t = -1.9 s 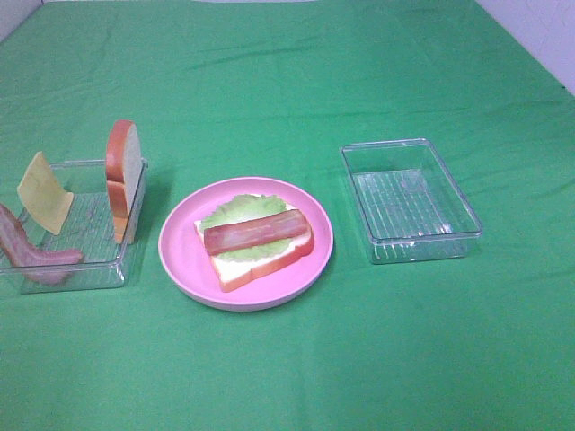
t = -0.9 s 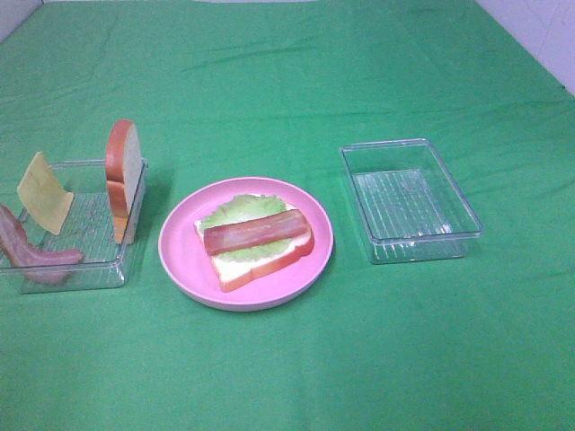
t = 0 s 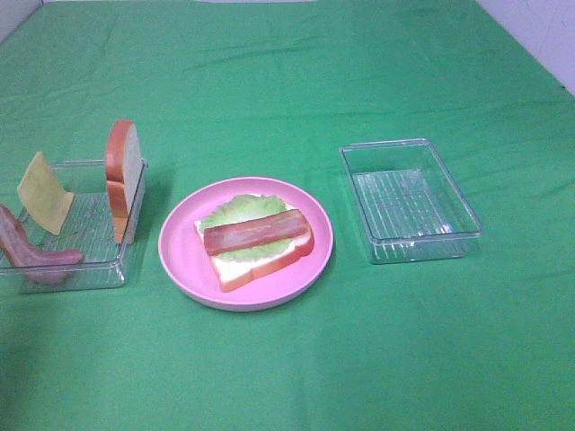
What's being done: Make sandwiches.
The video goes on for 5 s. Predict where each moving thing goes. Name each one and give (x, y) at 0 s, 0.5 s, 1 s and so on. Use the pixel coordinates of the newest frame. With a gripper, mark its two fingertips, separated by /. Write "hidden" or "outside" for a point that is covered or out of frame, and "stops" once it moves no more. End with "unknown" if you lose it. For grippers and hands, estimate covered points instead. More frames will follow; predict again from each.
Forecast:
left gripper: outside outside outside (0, 215)/(23, 215) (0, 223)/(23, 221) (0, 217)/(41, 216) (0, 220)/(43, 218) (0, 229)/(44, 227) (0, 231)/(27, 230) (0, 232)/(12, 231) (0, 230)/(4, 229)

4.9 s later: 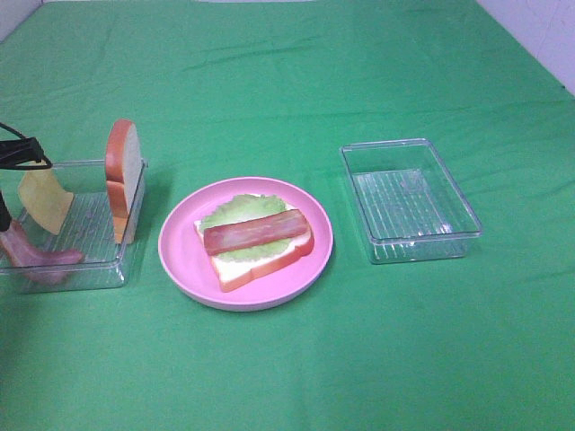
bacon strip: (33, 252) (29, 249) (7, 226) (56, 148) (105, 70) (237, 144) (302, 199) (271, 212) (252, 220) (249, 223) (248, 224)
left gripper: (0, 232)/(4, 231) (0, 222)/(2, 222) (0, 178)/(0, 178) (38, 105)/(42, 104) (77, 32)/(83, 30) (217, 111)/(224, 108) (284, 172)/(291, 169) (245, 181)/(252, 180) (217, 179)/(241, 182) (197, 91)/(266, 98) (95, 34)/(181, 38)

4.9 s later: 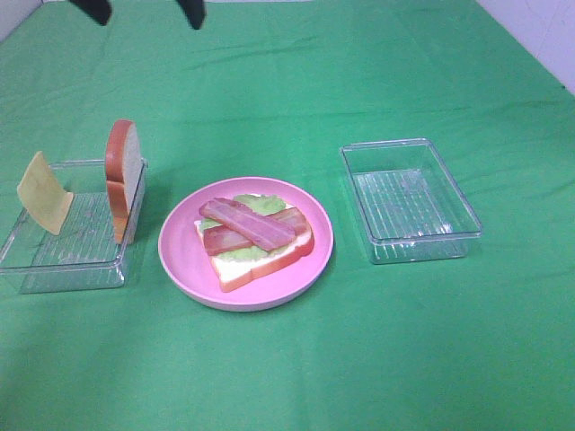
yellow cheese slice: (44, 194) (44, 194) (44, 194) (44, 194) (44, 194) (43, 193) (42, 192) (87, 137) (163, 46) (293, 159) (264, 193)
left gripper: (104, 24)/(198, 29) (33, 95)/(76, 97) (0, 152)/(41, 152) (0, 185)/(64, 183) (5, 194)/(63, 193) (14, 192)/(50, 191) (22, 189)/(38, 189) (73, 130)/(80, 130) (150, 35)/(158, 34) (284, 152)/(291, 149) (255, 186)/(262, 183)

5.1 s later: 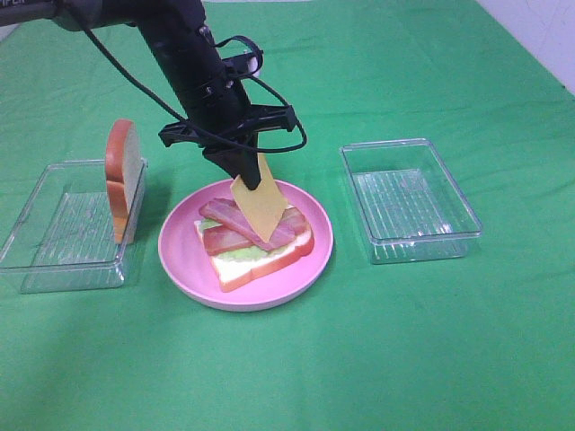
yellow cheese slice: (259, 197) (244, 209) (239, 213) (239, 213) (239, 213) (239, 213) (239, 213) (239, 213) (240, 214) (241, 215) hidden
white bread slice: (123, 180) (123, 180) (123, 180) (123, 180) (120, 177) (116, 173) (152, 143) (209, 120) (231, 156) (253, 192) (252, 201)
left gripper: (250, 189)/(256, 187) (217, 179)/(274, 179) (159, 166)/(238, 165) (88, 150)/(176, 149) (67, 146)/(140, 145) (87, 152)/(129, 153) (135, 128)/(159, 126) (186, 107)/(213, 97) (197, 141)/(240, 122) (208, 175)/(267, 148) outside

